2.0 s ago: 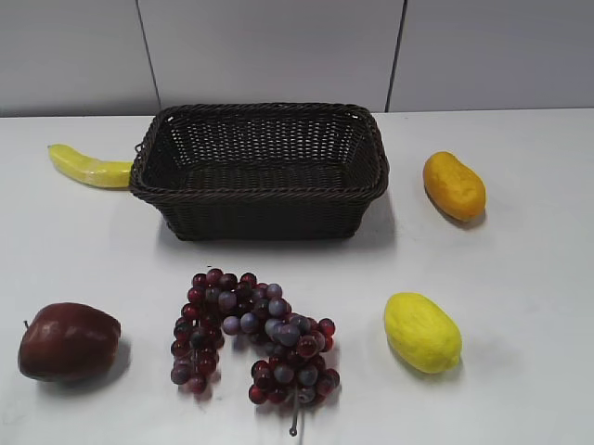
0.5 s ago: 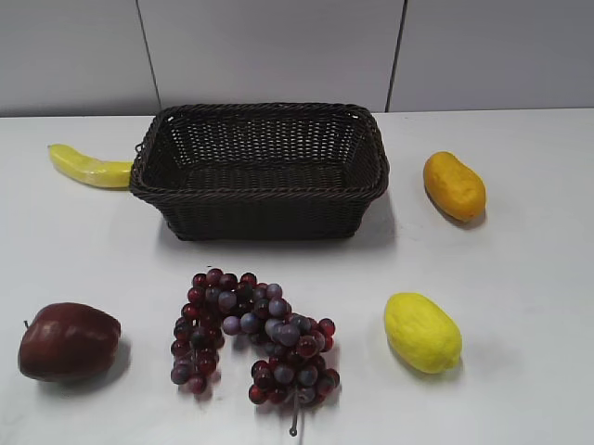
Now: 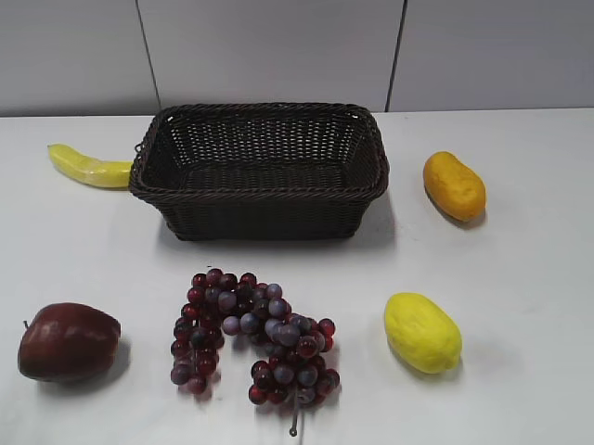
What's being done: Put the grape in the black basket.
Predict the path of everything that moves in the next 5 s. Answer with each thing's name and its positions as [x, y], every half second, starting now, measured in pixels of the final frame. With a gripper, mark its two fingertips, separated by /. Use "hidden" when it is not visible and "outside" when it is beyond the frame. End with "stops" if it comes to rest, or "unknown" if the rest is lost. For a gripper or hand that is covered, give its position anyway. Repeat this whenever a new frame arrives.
bunch of purple grapes: [256, 335] [256, 335] [256, 335] [256, 335] [256, 335] [256, 334] [257, 333] [257, 332] [258, 331] [257, 333] [272, 322]
robot's left gripper: outside outside outside [40, 188]/[54, 235] [195, 239]/[180, 308] [312, 325]/[290, 389] [306, 333]/[290, 394] [296, 289]/[298, 352] [302, 324]/[305, 380] [306, 345]/[309, 373] [299, 317]/[302, 344]

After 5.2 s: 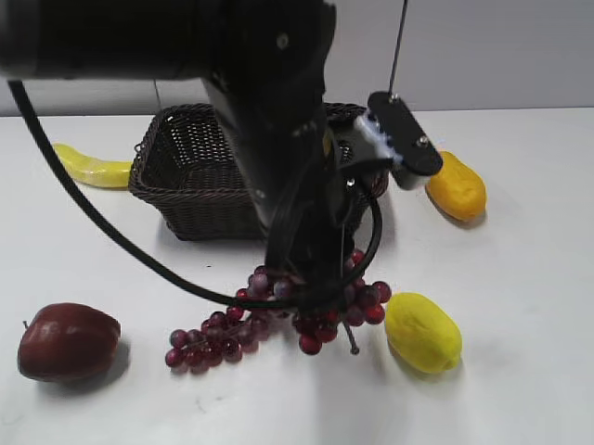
bunch of purple grapes: [285, 311] [346, 218] [357, 65] [286, 16] [249, 2] [253, 53] [257, 104] [250, 148] [247, 170] stops
robot's left gripper: [318, 266]/[322, 292] [346, 152]/[353, 177] outside outside outside outside [265, 49]/[273, 68] [251, 105]/[260, 119] [252, 122]/[276, 149] [212, 97]/[246, 125] [47, 61]/[94, 78]

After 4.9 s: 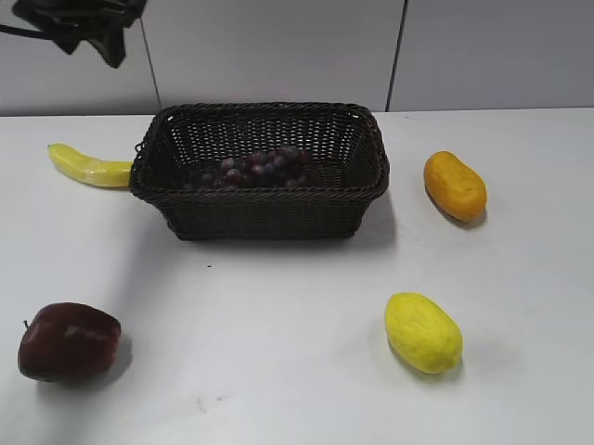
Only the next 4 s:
robot's left gripper: [73, 59]/[117, 79] outside/[5, 142] outside outside outside outside stops

